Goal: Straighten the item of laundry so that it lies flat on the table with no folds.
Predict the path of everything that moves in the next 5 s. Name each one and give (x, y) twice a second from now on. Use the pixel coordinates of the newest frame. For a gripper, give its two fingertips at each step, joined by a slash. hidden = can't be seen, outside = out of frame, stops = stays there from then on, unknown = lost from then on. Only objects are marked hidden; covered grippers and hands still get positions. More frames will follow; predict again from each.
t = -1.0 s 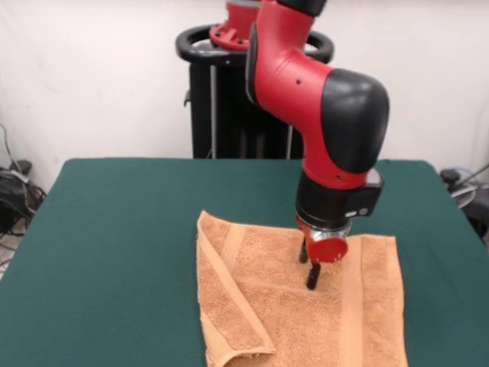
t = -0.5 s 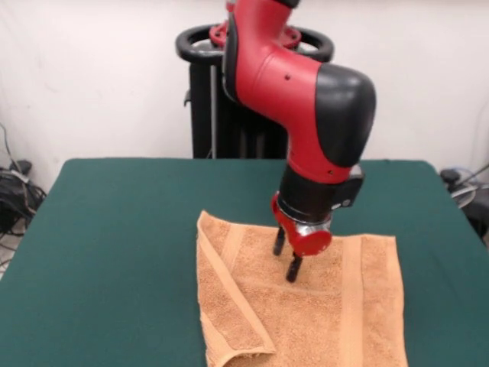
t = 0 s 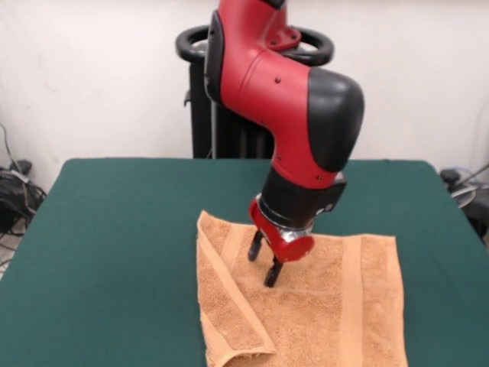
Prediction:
orange towel: (300, 299) (297, 299) (296, 299) (295, 299) (292, 299) (281, 300) (277, 301) (277, 301) (278, 302) (283, 302) (287, 302)
gripper: (266, 280)/(254, 262) (250, 289)/(235, 269) (232, 286)/(217, 266) (222, 287)/(207, 266) (205, 285)/(191, 264) (156, 255)/(146, 231) (128, 251)/(121, 230) (126, 256)/(122, 237) (163, 270)/(155, 252) (201, 279)/(188, 262) (214, 280)/(199, 264)

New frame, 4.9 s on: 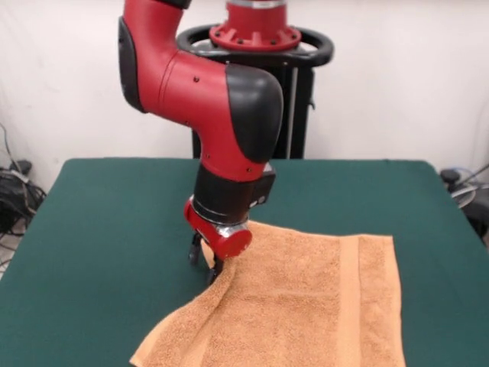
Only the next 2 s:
gripper: (212, 281)/(198, 265) (222, 277)/(206, 261) (217, 271)/(198, 254) (191, 253)/(172, 235) (182, 234)/(165, 214)

